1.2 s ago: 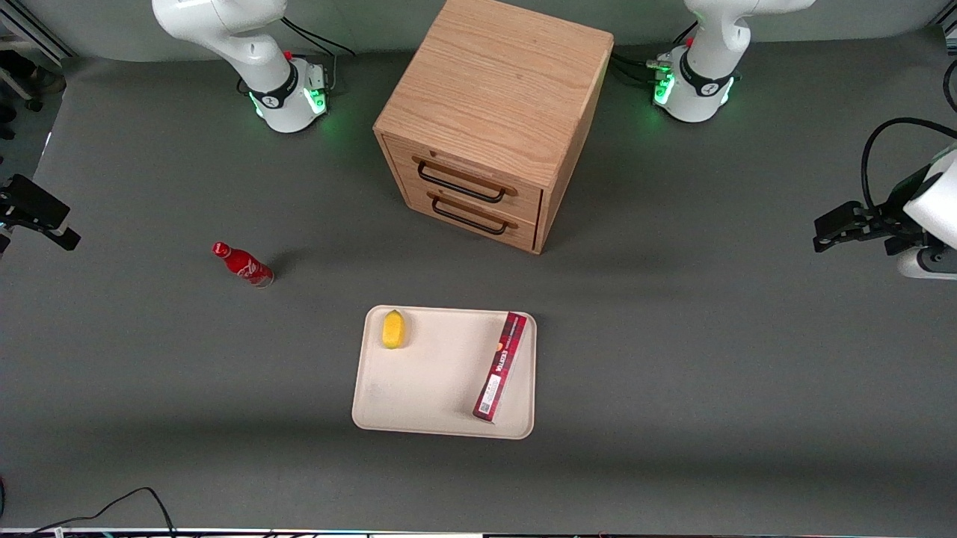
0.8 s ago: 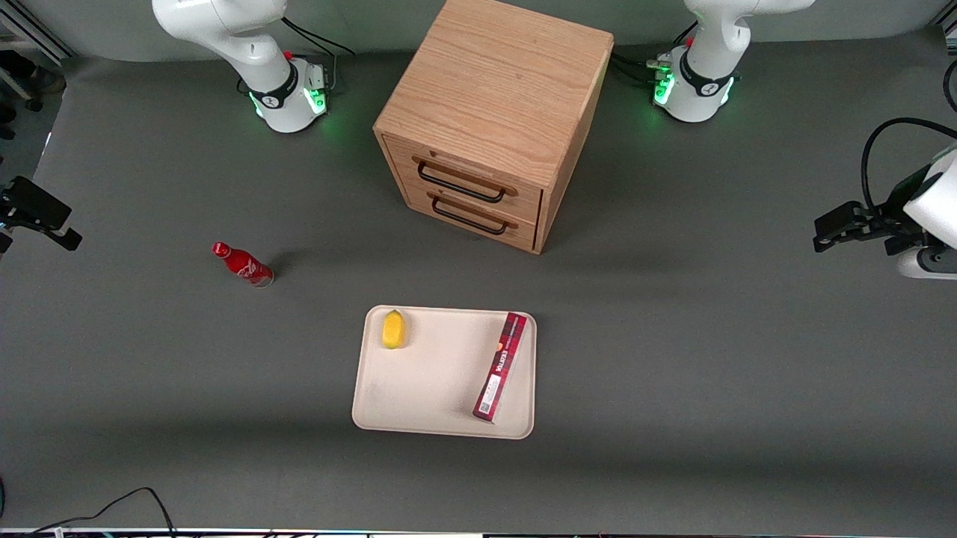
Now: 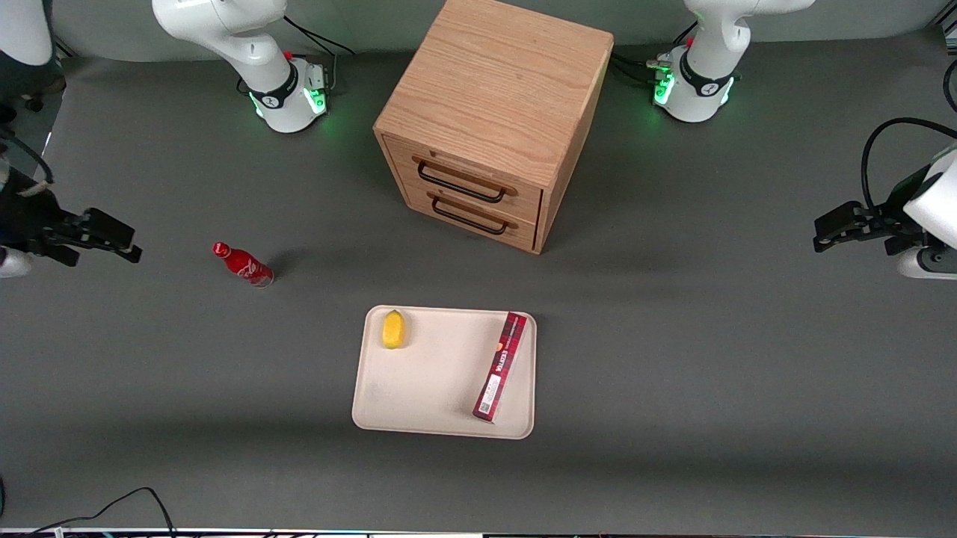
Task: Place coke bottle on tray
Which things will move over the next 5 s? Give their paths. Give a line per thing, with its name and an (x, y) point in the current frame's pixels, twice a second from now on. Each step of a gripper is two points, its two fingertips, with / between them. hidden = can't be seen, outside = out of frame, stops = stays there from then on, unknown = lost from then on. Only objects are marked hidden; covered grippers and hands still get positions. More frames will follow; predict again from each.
red coke bottle: (245, 266) (245, 266) (245, 266) (245, 266) (248, 272) (265, 294) (323, 338) (370, 373) (377, 380) (378, 387) (377, 392)
gripper: (82, 261)/(139, 258) (135, 276)/(186, 273) (182, 267)/(225, 263) (207, 257)/(236, 254) (222, 255)/(235, 254) (231, 279)/(246, 276) (290, 339)/(307, 337) (347, 366)/(362, 365) (354, 372)/(370, 372) (357, 377)/(374, 376) (321, 379)/(369, 378)

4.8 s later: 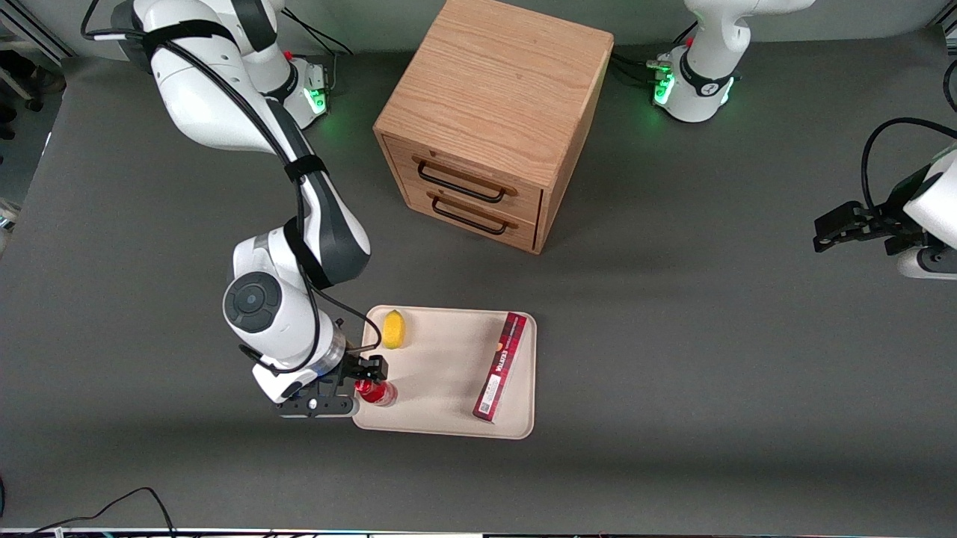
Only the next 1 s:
gripper: (343, 382)/(378, 381) (247, 350)/(302, 352) (67, 262)/(131, 262)

